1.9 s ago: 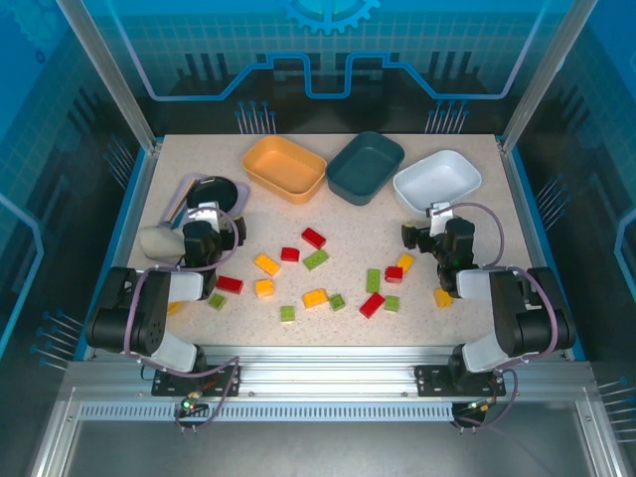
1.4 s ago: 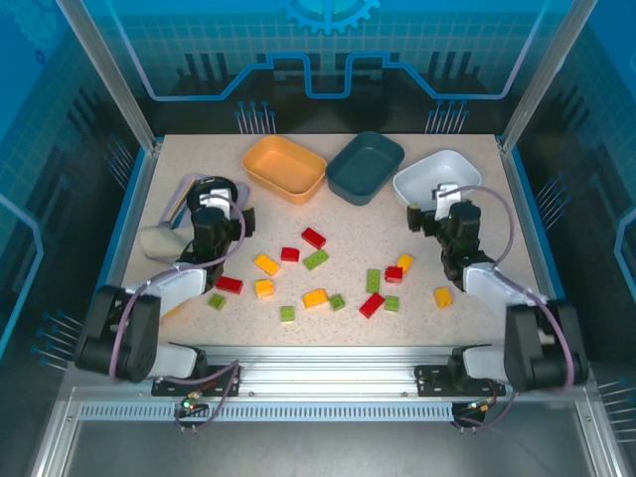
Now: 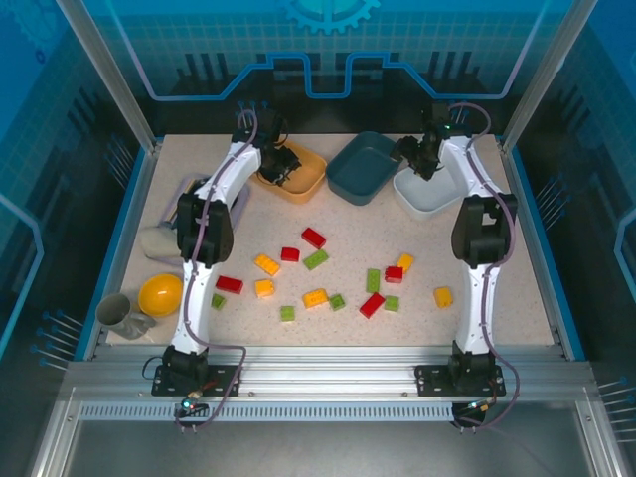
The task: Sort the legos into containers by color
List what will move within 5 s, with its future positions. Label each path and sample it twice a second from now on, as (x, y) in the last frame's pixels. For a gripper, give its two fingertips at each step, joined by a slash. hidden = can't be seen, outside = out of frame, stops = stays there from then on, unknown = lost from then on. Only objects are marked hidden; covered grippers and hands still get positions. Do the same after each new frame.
orange container: (284, 169) (285, 176) (286, 182) (285, 185) (286, 188) (293, 188) (294, 187) (290, 190) (286, 192) stops
dark teal container: (365, 168) (367, 170) (368, 175) (364, 188) (360, 199) (352, 201) stops
white container: (437, 184) (438, 185) (438, 185) (429, 183) (420, 181) (411, 179) (413, 180) (415, 185) (418, 191) stops
robot's left gripper: (287, 179)/(296, 171) (296, 190)/(302, 186) (292, 211)/(296, 209) (281, 206)/(287, 204) (288, 192)/(294, 190) (313, 201)/(317, 200) (303, 194)/(309, 193) (286, 200)/(292, 198) (272, 220)/(278, 218) (271, 206)/(285, 202) (312, 223)/(335, 218)
robot's right gripper: (395, 160)/(414, 173) (388, 168)/(405, 179) (392, 182)/(402, 187) (403, 196)/(406, 196) (381, 194)/(384, 194) (371, 196)/(385, 197) (409, 184)/(424, 190) (415, 204)/(424, 207) (418, 220)/(428, 222) (420, 211)/(431, 213) (408, 244)/(432, 253)

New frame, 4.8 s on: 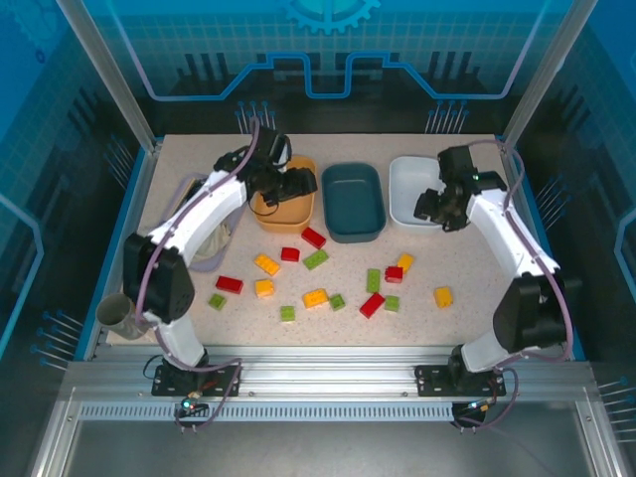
small yellow lego brick: (404, 262) (409, 256) (414, 250) (412, 230) (407, 207) (407, 207) (407, 207) (407, 207) (407, 207) (407, 207) hidden
robot's left gripper: (288, 197)/(311, 190) (327, 253)/(350, 250) (330, 252)/(353, 248) (326, 229)/(349, 223) (316, 216)/(339, 206) (247, 243)/(270, 225) (229, 293)/(244, 269) (231, 298)/(241, 278) (235, 291)/(239, 281) (257, 212)/(266, 204) (284, 206)/(295, 202)
robot's right gripper: (422, 215)/(441, 221) (401, 250)/(422, 261) (404, 260)/(412, 265) (413, 200)/(422, 204) (400, 201)/(420, 209) (364, 189)/(387, 190) (316, 269)/(332, 251) (311, 270)/(327, 252) (311, 269)/(328, 252) (342, 234)/(365, 227) (353, 229)/(376, 228)

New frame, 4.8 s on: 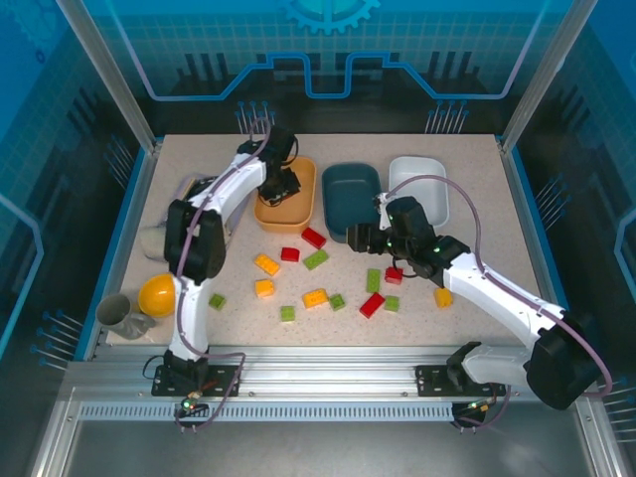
small green lego brick: (392, 303) (392, 303) hidden (392, 303) hidden hidden hidden hidden (352, 205) hidden hidden
robot's left gripper: (280, 199)/(290, 195) (280, 210)/(300, 203) (297, 212)/(323, 204) (285, 261)/(310, 257) (288, 260)/(312, 255) (291, 257)/(315, 251) (283, 235)/(308, 225) (277, 243)/(302, 232) (289, 241)/(314, 231) (362, 246)/(386, 246) (368, 257)/(392, 259)
robot's right gripper: (352, 232)/(375, 230) (366, 233)/(390, 234) (391, 294)/(411, 293) (386, 315)/(408, 314) (383, 308)/(403, 309) (393, 302)/(403, 303) (362, 227)/(372, 227) (347, 205)/(361, 205) (364, 208)/(382, 209) (428, 277)/(452, 296) (435, 285)/(449, 308)

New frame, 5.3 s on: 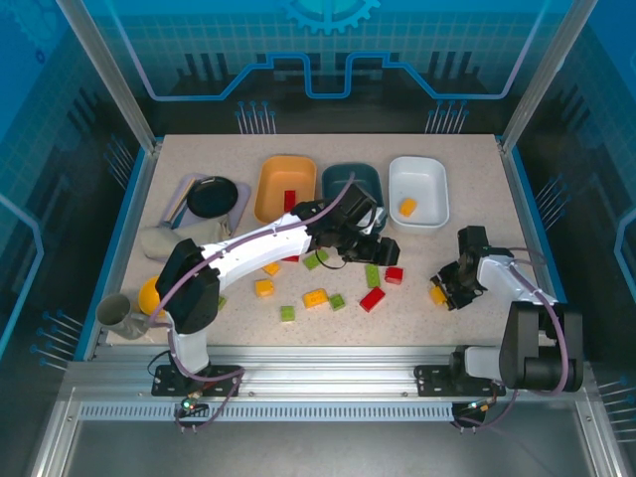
small yellow lego brick: (438, 295) (432, 250) (426, 205) (423, 210) (423, 210) (423, 210) (423, 210) (423, 210) (423, 210) hidden hidden
small red lego brick: (290, 254) (290, 254) (290, 254) (290, 254) (290, 254) (290, 254) (290, 254) (290, 255) (285, 234) (276, 195) (278, 204)
robot's left gripper: (371, 259)/(394, 262) (355, 231)/(379, 230) (338, 203)/(361, 194) (337, 204)/(360, 195) (291, 226)/(312, 212) (279, 265)/(289, 245) (285, 266)/(289, 246) (287, 264)/(289, 252) (281, 247)/(285, 237) (267, 196)/(276, 190) (268, 204)/(277, 201)
robot's right gripper: (436, 289)/(444, 301) (432, 217)/(443, 225) (422, 202)/(434, 206) (416, 206)/(432, 211) (399, 189)/(421, 194) (329, 254)/(349, 242) (330, 256)/(349, 242) (330, 258)/(350, 244) (336, 245)/(357, 233) (328, 203)/(351, 198) (325, 204)/(347, 203)

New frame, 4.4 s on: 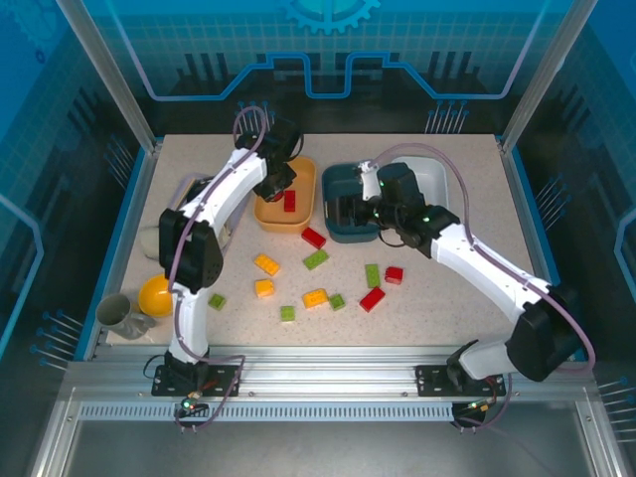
small red lego brick: (276, 194) (278, 203) (277, 209) (276, 211) (276, 211) (276, 211) (276, 211) hidden hidden (276, 211) (276, 211)
long yellow lego brick: (266, 264) (266, 264) (266, 264) (266, 264) (266, 264) (267, 264) (273, 262) (339, 225) (406, 188) (410, 185) (406, 188)
robot's left gripper: (269, 195)/(277, 188) (268, 203)/(277, 199) (266, 203)/(286, 198) (239, 199)/(264, 185) (197, 275)/(223, 248) (193, 292)/(217, 265) (199, 299)/(224, 274) (244, 272)/(268, 252) (316, 224)/(343, 210) (361, 189)/(390, 180) (345, 198)/(375, 190)
robot's right gripper: (330, 205)/(352, 200) (325, 204)/(347, 203) (327, 207)/(349, 205) (305, 246)/(325, 232) (262, 271)/(280, 254) (261, 270)/(278, 254) (265, 265)/(272, 259) (315, 206)/(325, 202) (410, 180)/(418, 184) (403, 182)/(413, 186) (401, 171)/(418, 178)

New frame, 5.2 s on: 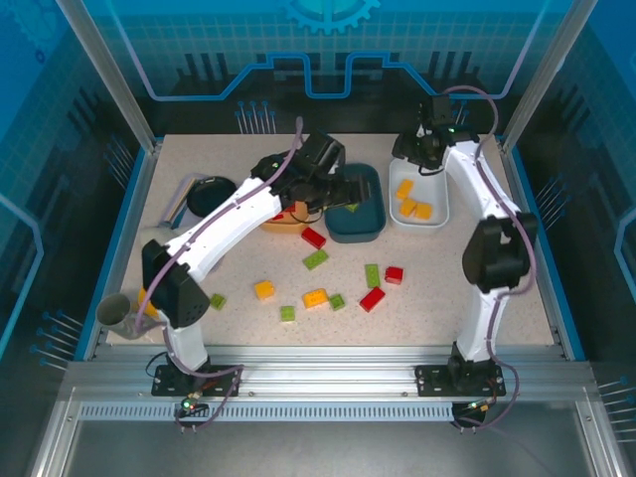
small green lego brick: (217, 301) (217, 301) (217, 301) (217, 301) (217, 298) (235, 283) (282, 258) (328, 233) (355, 222) (355, 222) hidden
robot's left gripper: (331, 203)/(362, 195) (282, 224)/(312, 212) (211, 306)/(233, 283) (212, 312)/(227, 292) (216, 309)/(225, 298) (239, 262)/(247, 254) (332, 212)/(342, 209) (345, 219)/(355, 217) (345, 215)/(364, 209) (330, 195)/(356, 185) (356, 251)/(381, 250)
robot's right gripper: (399, 153)/(417, 159) (363, 196)/(382, 194) (300, 269)/(319, 247) (291, 270)/(308, 248) (292, 270)/(309, 249) (317, 235)/(341, 223) (382, 201)/(410, 208) (393, 204)/(421, 214) (396, 214)/(424, 222) (401, 230)/(430, 234) (406, 248)/(436, 250)

